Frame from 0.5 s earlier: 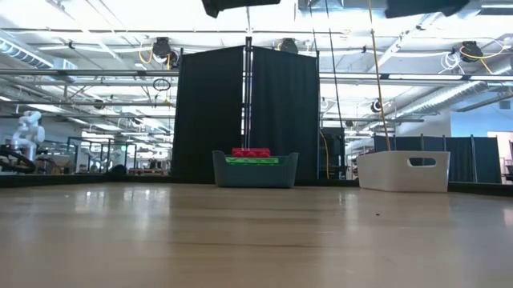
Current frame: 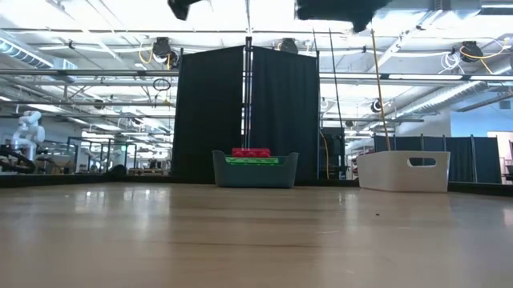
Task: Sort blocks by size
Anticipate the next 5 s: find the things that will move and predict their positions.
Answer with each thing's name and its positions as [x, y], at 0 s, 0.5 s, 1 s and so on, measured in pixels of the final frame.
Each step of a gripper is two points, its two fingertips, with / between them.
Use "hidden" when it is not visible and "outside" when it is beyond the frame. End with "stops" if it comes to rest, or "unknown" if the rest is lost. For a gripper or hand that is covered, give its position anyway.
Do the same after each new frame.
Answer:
robot's left gripper: outside [193, 1]/outside [169, 17]/[165, 10] [158, 20]/[158, 20] [151, 19]/[151, 19] [140, 47]/[140, 47] [120, 47]/[120, 47] [119, 55]/[119, 55] stops
robot's right gripper: outside/[301, 12] [265, 16]/[265, 18] outside [353, 18]/[353, 18] [377, 13]/[377, 13] [377, 18]/[377, 18] [374, 28]/[374, 28] [388, 29]/[388, 29] [399, 34]/[399, 34] [406, 42]/[406, 42] [404, 70]/[404, 70]

